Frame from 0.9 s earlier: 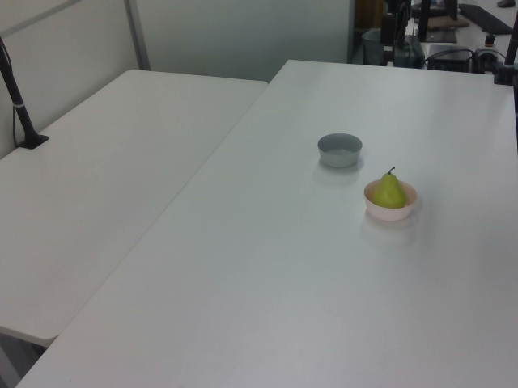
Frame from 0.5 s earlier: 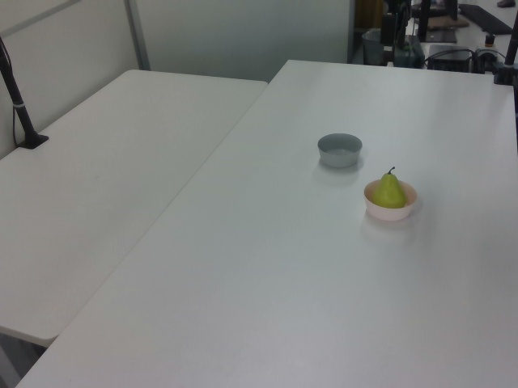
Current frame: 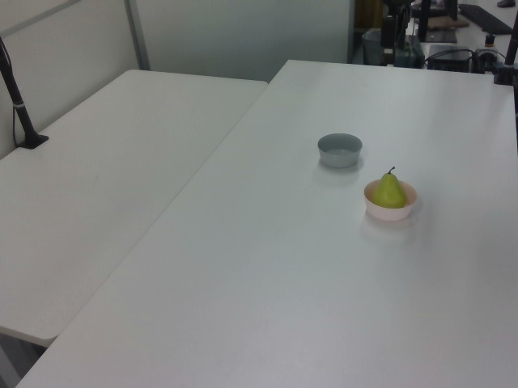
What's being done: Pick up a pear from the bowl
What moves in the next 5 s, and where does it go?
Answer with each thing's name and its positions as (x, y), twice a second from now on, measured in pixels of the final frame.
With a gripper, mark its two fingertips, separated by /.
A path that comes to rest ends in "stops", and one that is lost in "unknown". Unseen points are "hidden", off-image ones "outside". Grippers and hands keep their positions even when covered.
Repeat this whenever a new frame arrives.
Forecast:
green pear: (389, 192) (389, 192) (389, 192) (389, 192) (390, 194) (390, 194) (392, 170) (398, 145) (402, 142) (402, 149) (402, 148)
gripper: (400, 47)/(390, 63) (400, 70)/(403, 87) (389, 130)/(402, 148) (386, 165)/(401, 185) (382, 184)/(396, 204) (382, 187)/(394, 203) (387, 160)/(398, 176) (397, 136)/(396, 151) (405, 133)/(399, 147) (404, 137)/(397, 154) (394, 98)/(386, 116)

